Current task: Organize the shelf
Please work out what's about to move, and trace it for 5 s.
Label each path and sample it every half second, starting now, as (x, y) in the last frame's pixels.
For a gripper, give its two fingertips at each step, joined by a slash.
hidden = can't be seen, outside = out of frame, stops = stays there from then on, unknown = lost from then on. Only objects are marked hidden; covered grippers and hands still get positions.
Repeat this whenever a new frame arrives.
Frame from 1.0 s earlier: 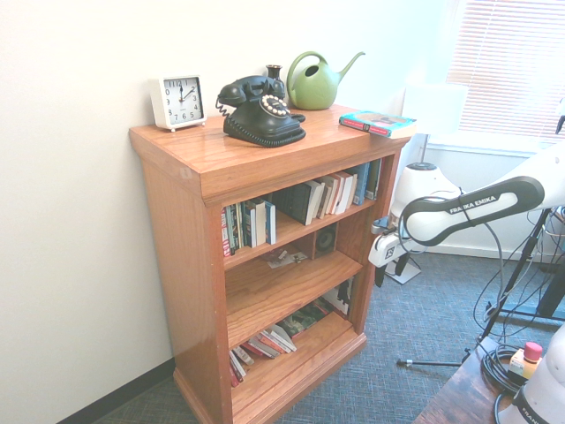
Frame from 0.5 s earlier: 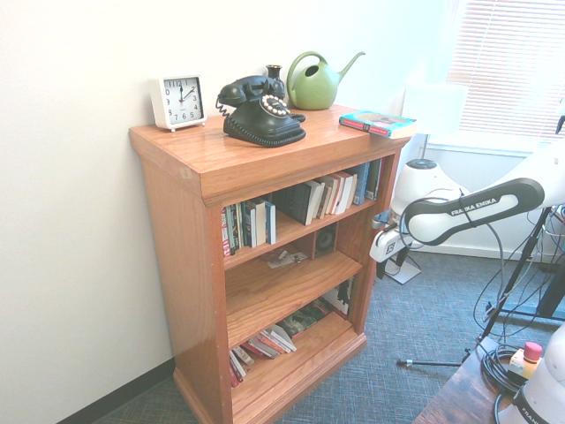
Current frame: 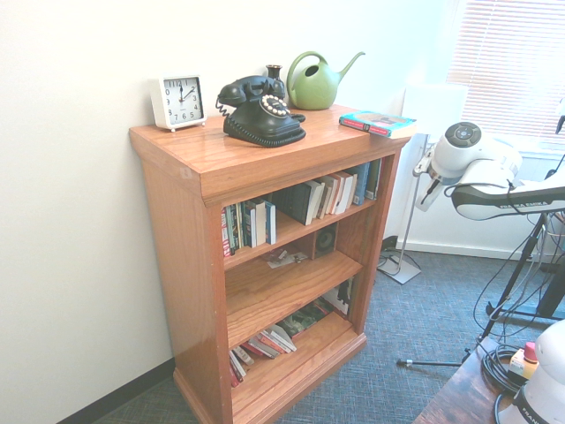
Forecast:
teal and red paperback book: (378, 124) (378, 124) (378, 124) (378, 124) (378, 124) (378, 124) (378, 124) (380, 117) (407, 109) (414, 147) (388, 195)
robot gripper: (422, 202)/(436, 185) (426, 168)/(432, 144) (409, 153)/(413, 129) (395, 145)/(399, 121) (388, 139)/(392, 116) (388, 137)/(391, 116) (388, 131)/(390, 123) (392, 125)/(394, 117) (417, 117)/(421, 110) (425, 154)/(430, 150) (400, 203)/(406, 199)

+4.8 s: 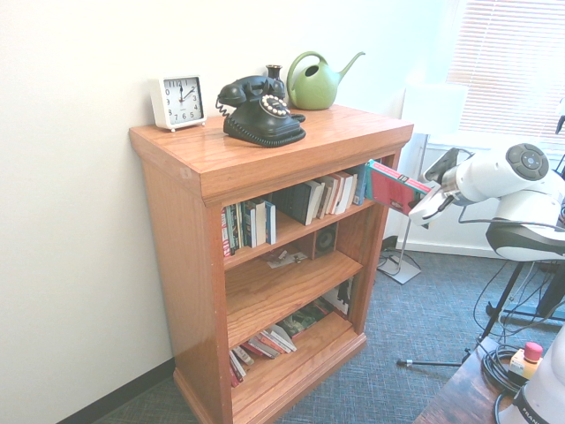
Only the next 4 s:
teal and red paperback book: (397, 188) (367, 212) (338, 216) (316, 218) (304, 217) (294, 216) (284, 215) (281, 215) (279, 216)
robot gripper: (410, 196)/(415, 192) (379, 220)/(384, 216) (349, 224)/(354, 220) (326, 226)/(331, 222) (313, 225)/(319, 221) (302, 223)/(307, 219) (290, 222)/(295, 218) (283, 222)/(295, 215) (278, 222)/(296, 211)

